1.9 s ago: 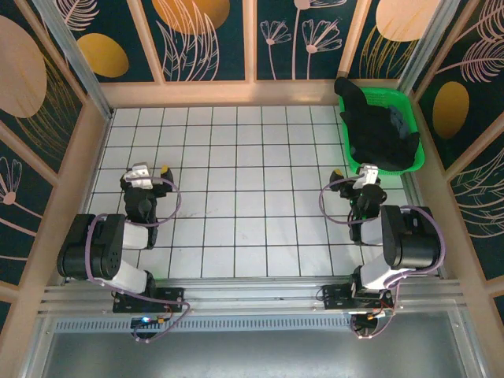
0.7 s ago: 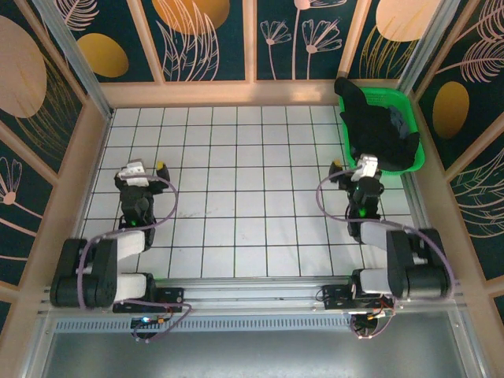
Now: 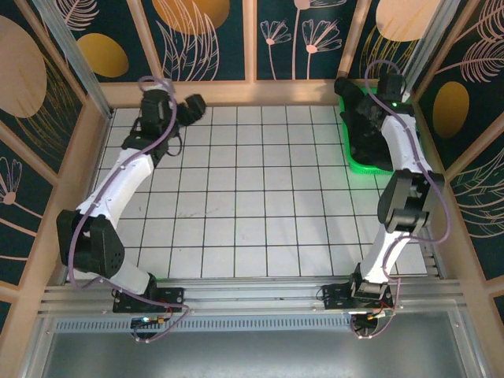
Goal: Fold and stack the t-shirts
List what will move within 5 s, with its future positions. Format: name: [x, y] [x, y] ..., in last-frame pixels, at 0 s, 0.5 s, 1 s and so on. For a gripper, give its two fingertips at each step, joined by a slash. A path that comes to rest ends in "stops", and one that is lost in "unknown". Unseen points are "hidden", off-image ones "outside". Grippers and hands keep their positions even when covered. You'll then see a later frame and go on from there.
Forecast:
black t-shirt: [376, 130] [376, 130] [376, 130] [375, 127] [376, 87] [347, 93] [298, 137] [249, 181] [249, 181] [249, 178] [237, 174]
robot's left gripper: [178, 108]/[198, 99] [213, 133]/[229, 129] [213, 137]/[227, 134] [214, 126]/[226, 124] [213, 127]/[225, 124] [199, 127]/[211, 123] [156, 154]/[172, 145] [188, 199]/[203, 187] [211, 222]/[222, 216] [215, 197]/[216, 197] [193, 151]/[194, 150]
robot's right gripper: [367, 107]/[387, 122] [361, 139]/[379, 151] [367, 150]/[371, 152] [380, 128]/[380, 128] [404, 49]/[404, 50] outside [173, 131]/[186, 131] [277, 144]/[290, 150] [308, 173]/[322, 182] [317, 186]/[330, 194] [320, 155]/[320, 156]

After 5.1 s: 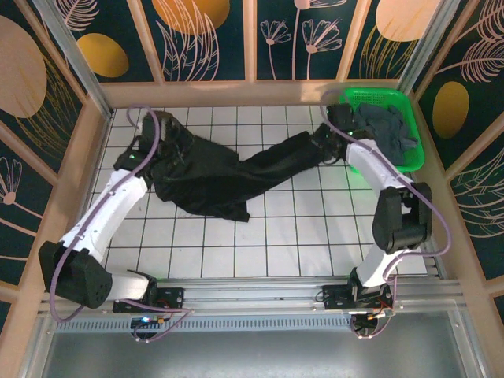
black t-shirt: [235, 173] [235, 138] [227, 136] [220, 165] [230, 186] [231, 185] [233, 184] [235, 184] [238, 184] [239, 165] [239, 133]
robot's left gripper: [188, 136]/[188, 135] [145, 77]/[146, 77] [88, 87]/[88, 86] [113, 45]/[113, 45] [153, 89]/[167, 76] [161, 169]/[173, 158] [160, 183]/[172, 172] [158, 185]/[171, 174] [153, 220]/[167, 208] [157, 229]/[168, 219] [168, 181]/[169, 180]
robot's right gripper: [320, 141]/[321, 141] [330, 75]/[331, 75] [362, 84]/[363, 84] [338, 84]/[339, 84] [312, 106]/[324, 118] [313, 210]/[326, 218] [316, 227]/[329, 235] [329, 225]/[330, 226] [338, 207]/[339, 208] [338, 208]/[338, 208] [331, 182]/[332, 182]

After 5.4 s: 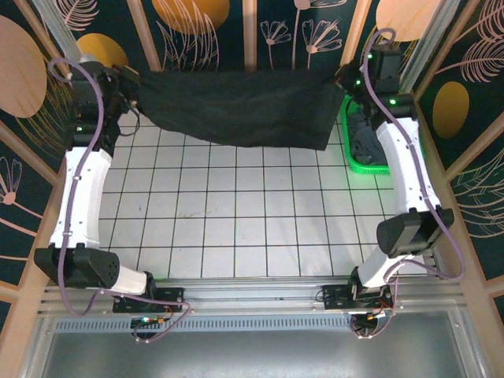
black t-shirt: [239, 107] [232, 106] [224, 104] [201, 55] [216, 165] [213, 165] [213, 165] [214, 165] [230, 173] [244, 180] [244, 180]
robot's left gripper: [130, 74]/[130, 74] [45, 30]/[45, 30] [105, 35]/[105, 34] [67, 31]/[67, 30] [131, 198]/[138, 181] [145, 216]/[152, 204] [158, 244]/[167, 232] [151, 211]/[159, 200] [151, 202]/[158, 191] [153, 185]/[161, 174] [162, 221]/[172, 211]
robot's right gripper: [342, 73]/[342, 74] [380, 50]/[380, 50] [339, 51]/[339, 51] [358, 43]/[358, 43] [330, 175]/[342, 188] [314, 190]/[325, 199] [305, 179]/[317, 186] [296, 166]/[301, 169] [327, 192]/[332, 195] [328, 183]/[337, 189] [314, 189]/[323, 194]

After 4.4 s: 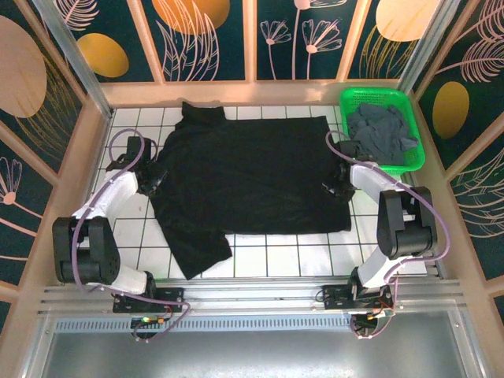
black t-shirt: [244, 180] [244, 180] [244, 180] [240, 176] [238, 172] [236, 168] [235, 167] [235, 167] [235, 167] [235, 165] [235, 162]
robot's left gripper: [153, 187]/[161, 176] [162, 218]/[173, 208] [173, 168]/[182, 158] [163, 160]/[170, 151] [153, 151]/[163, 140] [162, 224]/[176, 216] [172, 255]/[184, 247] [177, 253]/[177, 253] [174, 246]/[174, 246] [173, 247]/[173, 246] [168, 242]/[169, 242]
robot's right gripper: [329, 190]/[337, 195] [319, 184]/[328, 189] [309, 169]/[318, 174] [302, 151]/[310, 156] [294, 139]/[304, 145] [304, 161]/[316, 168] [308, 189]/[320, 196] [324, 201]/[335, 209] [334, 208]/[341, 216] [334, 210]/[335, 211] [334, 214]/[334, 214]

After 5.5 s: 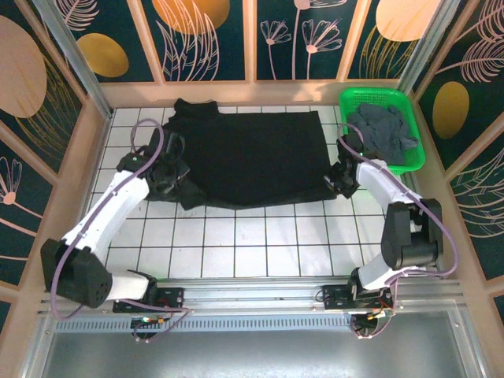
black t-shirt: [235, 159] [235, 155] [235, 151] [235, 150] [235, 150] [235, 152] [232, 168] [232, 180] stops
robot's left gripper: [178, 175]/[178, 175] [167, 143]/[168, 143] [162, 146]/[163, 146] [163, 142]/[164, 142] [156, 160]/[163, 155] [158, 178]/[160, 176] [150, 203]/[152, 200] [145, 195]/[153, 183] [178, 211]/[184, 197] [184, 203]/[186, 198] [194, 172]/[194, 171]
robot's right gripper: [333, 188]/[333, 188] [327, 162]/[328, 162] [326, 159]/[326, 159] [324, 155]/[326, 156] [322, 156]/[328, 161] [317, 175]/[320, 177] [320, 199]/[324, 201] [303, 186]/[314, 193] [276, 175]/[287, 182] stops

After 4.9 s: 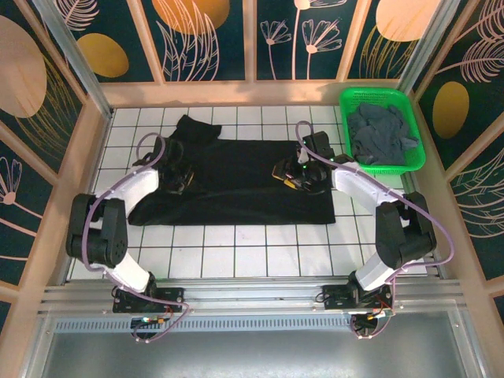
black t-shirt: [232, 180] [232, 180] [232, 180] [231, 183] [230, 190] [228, 195] stops
robot's left gripper: [189, 179]/[189, 179] [205, 166]/[206, 166] [193, 159]/[201, 154] [167, 203]/[170, 200] [153, 217]/[157, 211] [154, 133]/[164, 125] [163, 129]/[175, 122] [174, 130]/[186, 123] [180, 131]/[181, 131] [183, 124]/[183, 124] [183, 125]/[183, 125]
robot's right gripper: [275, 174]/[285, 181] [277, 172]/[287, 179] [285, 184]/[294, 189] [302, 207]/[309, 211] [299, 221]/[309, 226] [298, 151]/[308, 157] [303, 145]/[312, 150] [304, 146]/[314, 152] [315, 150]/[325, 155] [315, 149]/[325, 153] [314, 150]/[321, 153]

